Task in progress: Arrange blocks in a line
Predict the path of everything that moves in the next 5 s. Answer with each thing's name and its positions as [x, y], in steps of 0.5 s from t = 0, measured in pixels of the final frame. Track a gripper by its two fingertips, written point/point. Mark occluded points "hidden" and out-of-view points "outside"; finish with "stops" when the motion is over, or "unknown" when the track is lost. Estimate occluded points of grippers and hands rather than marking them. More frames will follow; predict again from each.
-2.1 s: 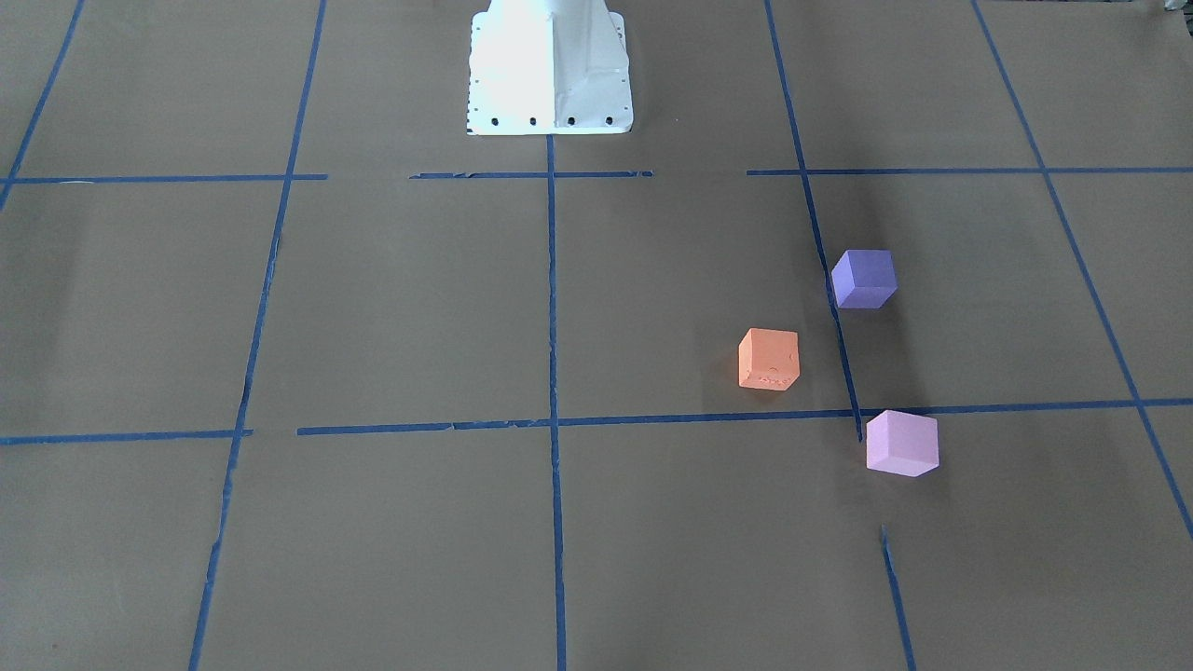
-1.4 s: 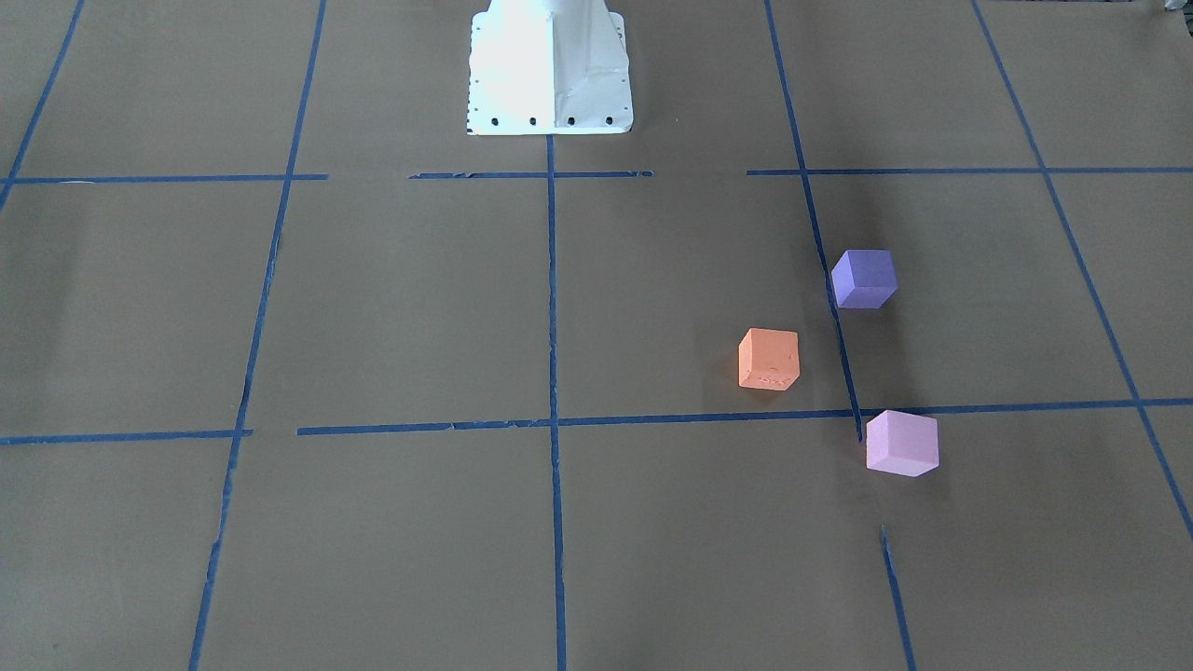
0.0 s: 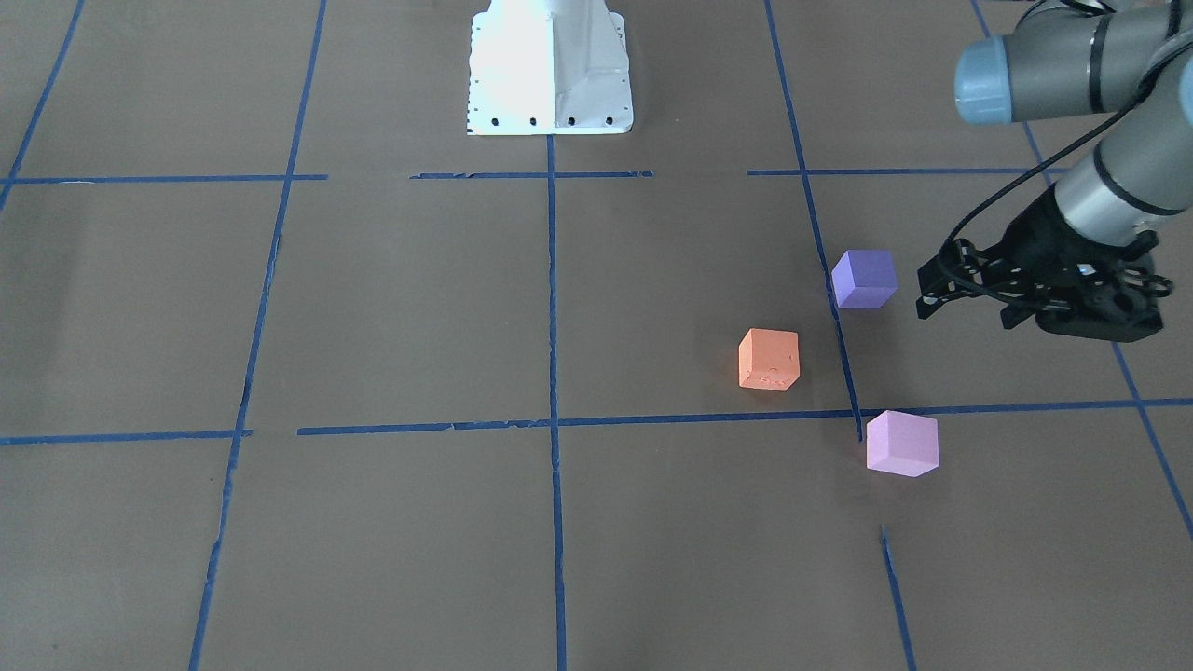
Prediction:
orange block: [768, 360] [768, 360] [768, 360] [768, 360] [768, 360] [768, 360] [768, 360] [781, 358] [802, 356] [853, 345] [947, 321]
robot's left gripper: [999, 323]/[921, 313] [900, 335]/[828, 323] [845, 338]/[776, 325] [830, 349]/[763, 337] [818, 353]/[752, 344] [811, 359]/[746, 352] [800, 358]/[735, 352] [796, 361]/[734, 355] [793, 367]/[752, 364] [870, 336]/[824, 333] [977, 314]/[930, 310]

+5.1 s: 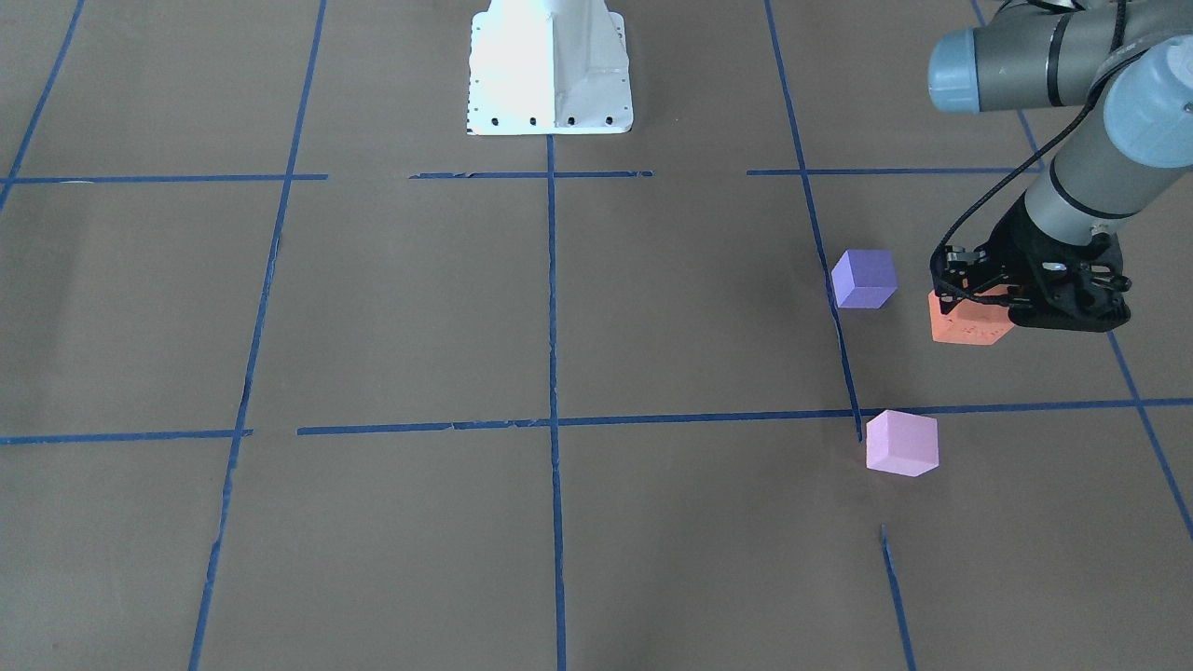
orange block: [971, 315] [951, 347] [904, 344] [893, 346] stops
robot's left gripper: [989, 313]/[942, 309] [971, 345]/[929, 344] [918, 346]/[879, 344] [906, 348]/[868, 344] [909, 352]/[872, 348] [925, 352]/[862, 346] [938, 357]/[873, 350] [1032, 369]/[959, 361] outside/[1159, 327] outside outside

